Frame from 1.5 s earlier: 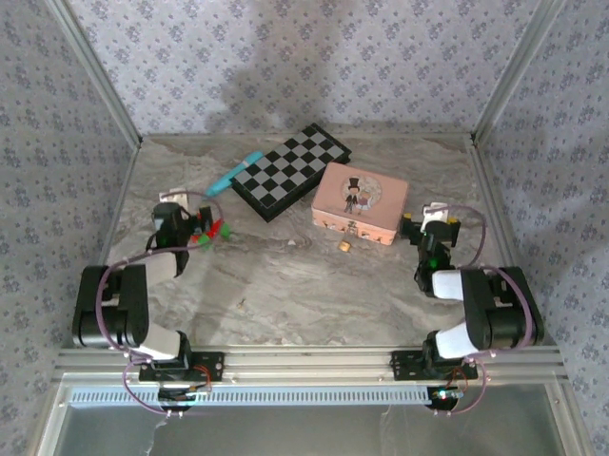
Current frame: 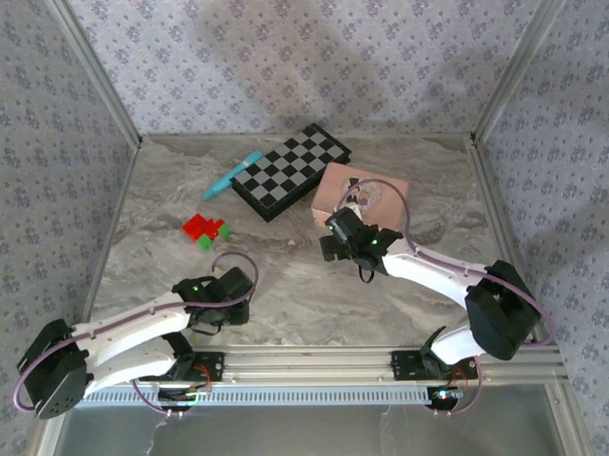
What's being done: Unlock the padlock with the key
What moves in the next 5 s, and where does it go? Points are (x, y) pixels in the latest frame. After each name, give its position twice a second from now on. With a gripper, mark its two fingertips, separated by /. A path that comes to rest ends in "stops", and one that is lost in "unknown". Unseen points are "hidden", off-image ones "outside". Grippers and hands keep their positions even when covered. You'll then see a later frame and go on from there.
small metal key: hidden hidden (271, 294) (271, 294) hidden hidden hidden (300, 237) (288, 235) (282, 232) (284, 230)
robot's left gripper: (226, 313)/(241, 312) (239, 305)/(250, 305) (242, 303)/(252, 301) (260, 270)/(265, 268) (216, 235)/(222, 229) (196, 233)/(203, 224) (203, 234)/(211, 226) (249, 244)/(260, 229) (279, 240)/(280, 217) (289, 231)/(286, 210) (287, 225)/(285, 217)
robot's right gripper: (330, 243)/(364, 235) (334, 243)/(368, 235) (328, 250)/(360, 242) (314, 265)/(344, 251) (265, 293)/(281, 278) (269, 290)/(279, 281) (282, 277)/(282, 277) (306, 241)/(306, 241) (292, 233)/(292, 233) (285, 231)/(285, 231) (285, 229)/(285, 229)

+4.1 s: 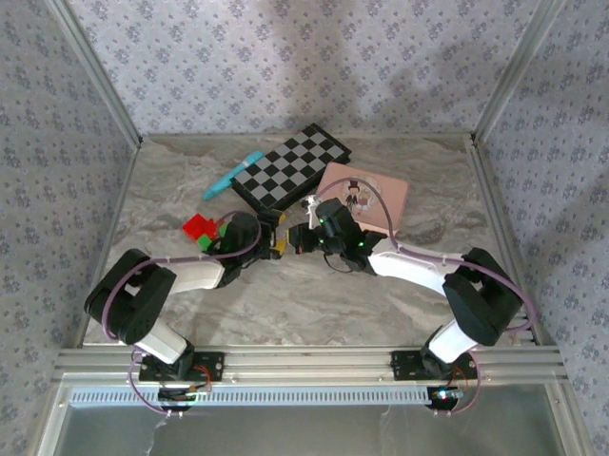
small metal key: (285, 235) (282, 231) (285, 230) (287, 229) (293, 212) (298, 198) (297, 198) (293, 196) (288, 202) (289, 212) hidden
robot's left gripper: (283, 239)/(282, 217) (289, 229)/(286, 211) (286, 225)/(285, 219) (284, 222)/(284, 222) (284, 192)/(285, 192) (296, 184)/(296, 184) (296, 184)/(296, 184) (271, 187)/(282, 178) (281, 203)/(287, 193) (288, 209)/(291, 201) (290, 206)/(290, 206)
robot's right gripper: (289, 233)/(290, 233) (285, 230)/(285, 230) (286, 228)/(286, 228) (289, 228)/(291, 227) (307, 213)/(320, 213) (297, 205)/(304, 203) (287, 211)/(289, 211) (295, 219)/(295, 219) stops

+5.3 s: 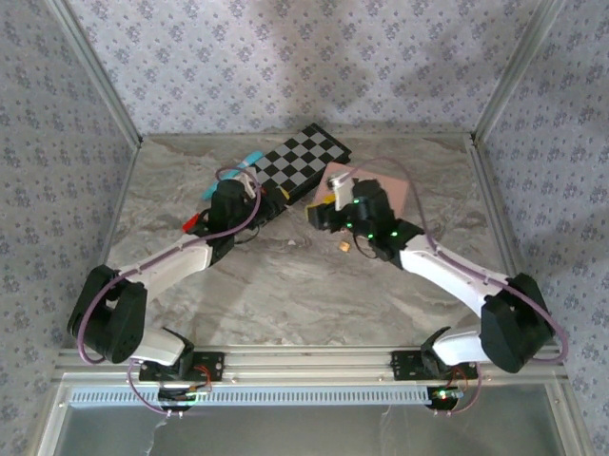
small metal key: (288, 202) (303, 196) (306, 196) (304, 197) (304, 197) (304, 197) (339, 205) (395, 217) (405, 219) (400, 222) (395, 227)
robot's left gripper: (287, 195)/(287, 195) (300, 178)/(301, 178) (307, 181)/(307, 181) (303, 182)/(303, 182) (300, 180)/(300, 180) (296, 180)/(300, 179) (278, 204)/(293, 197) (322, 232)/(341, 233) (337, 244)/(353, 247) (346, 237)/(354, 238) (355, 234)/(356, 234)
robot's right gripper: (308, 208)/(323, 201) (312, 197)/(321, 197) (306, 192)/(308, 193) (304, 196)/(305, 196) (301, 198)/(302, 198) (304, 198)/(304, 198) (343, 207)/(343, 207) (404, 221)/(405, 221) (408, 222)/(409, 222) (405, 223)/(405, 223) (399, 231)/(399, 231)

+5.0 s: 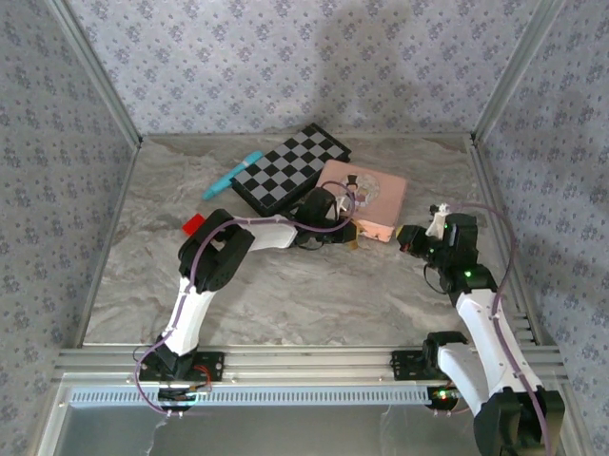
small metal key: (395, 227) (372, 246) (371, 235) stops
brass padlock: (353, 241) (359, 226) stops
pink tin case: (359, 200) (357, 183) stops
blue toy microphone: (233, 175) (230, 172) (227, 170) (224, 167) (221, 164) stops
robot's left gripper: (355, 234)/(356, 234) (359, 217)/(360, 217) stops
robot's right gripper: (399, 231)/(399, 231) (374, 250)/(375, 250) (375, 238)/(375, 238) stops

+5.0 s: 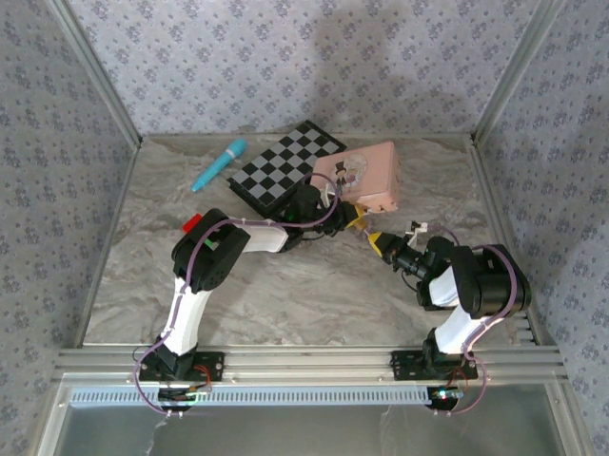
small metal key: (367, 234) (366, 230) (368, 228) (369, 226) (371, 225) stops
robot's right gripper: (371, 237)/(371, 237) (370, 233)/(370, 233) (369, 229)/(369, 229) (371, 227)/(371, 227) (373, 228)/(373, 228) (373, 226)/(373, 226) (373, 225)/(373, 225) (379, 228)/(379, 228) (376, 223)/(376, 223) stops

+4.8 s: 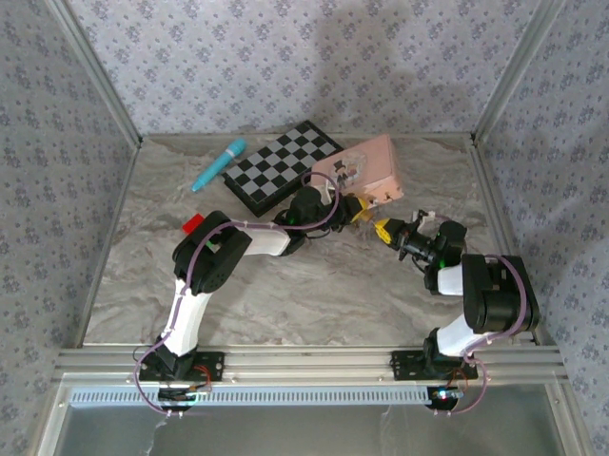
small metal key: (374, 221) (369, 222) (370, 222) (372, 229) (374, 236) (378, 237) (382, 235) (385, 231) (384, 225) stops
robot's right gripper: (377, 223)/(377, 223) (372, 224)/(372, 225) (372, 225)/(372, 225) (373, 227)/(373, 227) (380, 241)/(380, 241) (379, 239)/(379, 239) (388, 239)/(388, 239) (389, 234)/(389, 234) (388, 227)/(388, 227) stops

